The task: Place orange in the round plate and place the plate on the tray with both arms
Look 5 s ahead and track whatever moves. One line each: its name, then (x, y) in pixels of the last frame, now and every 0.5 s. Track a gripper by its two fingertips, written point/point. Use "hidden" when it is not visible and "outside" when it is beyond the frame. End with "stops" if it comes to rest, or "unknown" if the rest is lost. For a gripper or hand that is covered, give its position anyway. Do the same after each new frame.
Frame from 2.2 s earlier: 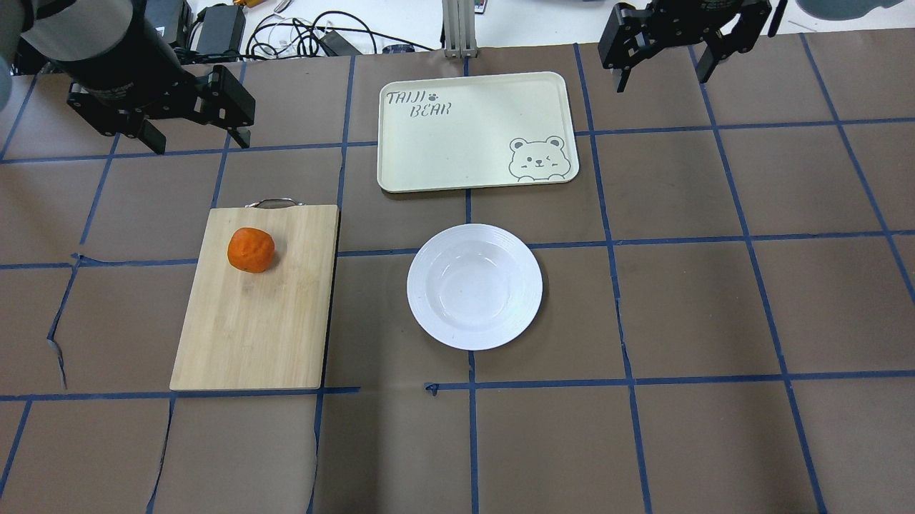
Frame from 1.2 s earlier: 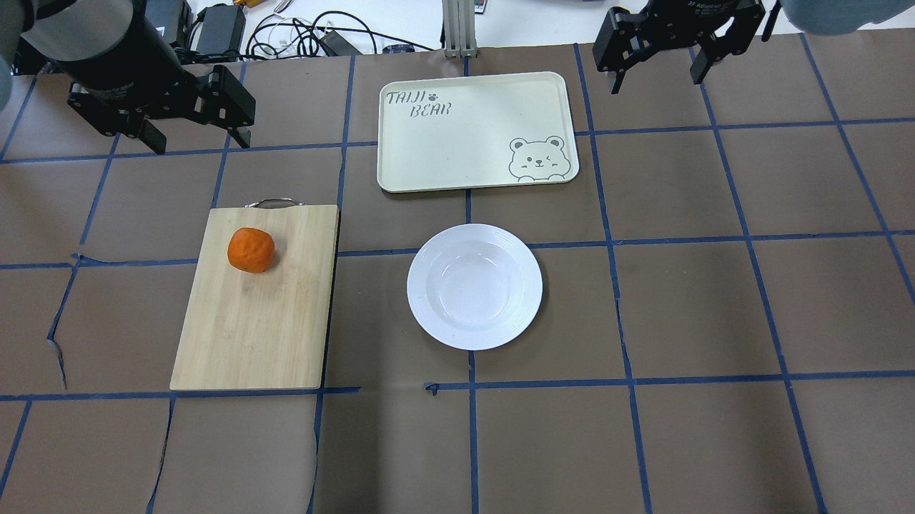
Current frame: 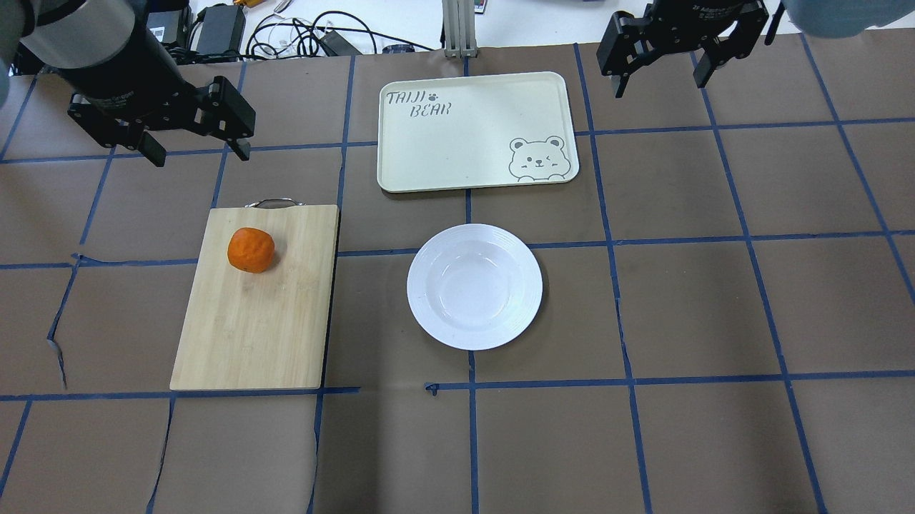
orange: (252, 250) (252, 250) (252, 250) (251, 247) (249, 241) (344, 241) (440, 246) (456, 266) (471, 285) (476, 291) (476, 291)
robot's left gripper: (166, 161)/(243, 155) (165, 210)/(233, 201) (201, 236)/(254, 239) (223, 257)/(270, 260) (233, 250)/(268, 253) (295, 234)/(333, 228) (444, 266)/(481, 249) (462, 303)/(503, 286) (421, 240)/(474, 217) (347, 174)/(413, 147) (284, 191)/(360, 174)
robot's right gripper: (618, 91)/(694, 83) (619, 93)/(694, 83) (617, 95)/(692, 84) (620, 94)/(695, 84) (626, 94)/(701, 84) (626, 95)/(701, 85) (625, 104)/(699, 94) (625, 106)/(699, 96) (622, 110)/(695, 101) (586, 164)/(650, 162) (540, 240)/(592, 243)

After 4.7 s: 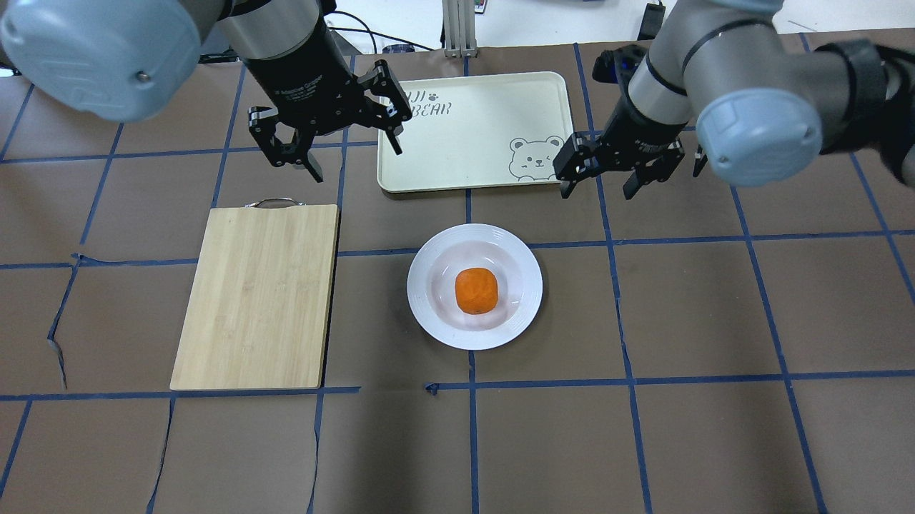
orange: (476, 291) (476, 291) (476, 291) (474, 292) (472, 293) (472, 293) (465, 293) (447, 272) (442, 228) (451, 163) (459, 124)
white round plate: (475, 287) (475, 287) (475, 287) (475, 287) (475, 287) (475, 287) (471, 287) (469, 268) (468, 224) (475, 158) (482, 120)
robot's left gripper: (322, 178)/(393, 152) (250, 177)/(327, 166) (191, 151)/(268, 146) (187, 152)/(263, 147) stops
robot's right gripper: (564, 195)/(622, 196) (530, 262)/(579, 267) (501, 276)/(545, 288) (496, 277)/(540, 291) (496, 278)/(534, 297) (497, 289)/(520, 299) (503, 295)/(509, 298) (505, 273)/(509, 275) (502, 243)/(506, 245) (513, 163)/(515, 165) (515, 127)/(518, 128)

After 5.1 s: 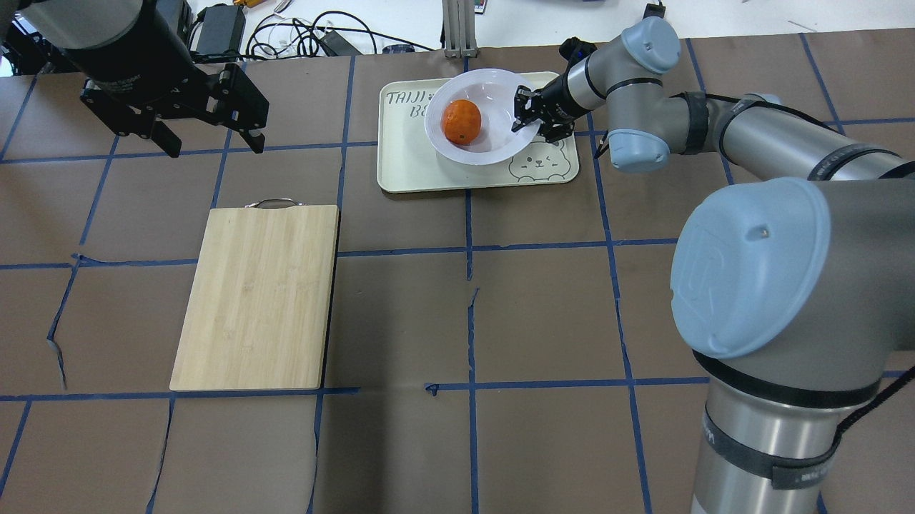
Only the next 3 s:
orange: (460, 121) (460, 116) (473, 116) (484, 116) (478, 117) stops
robot's right gripper: (515, 126)/(518, 128) (516, 121)/(522, 126) (556, 110)/(592, 123) (626, 95)/(683, 97) (628, 97)/(700, 92) (631, 112)/(706, 103) (633, 120)/(707, 108)

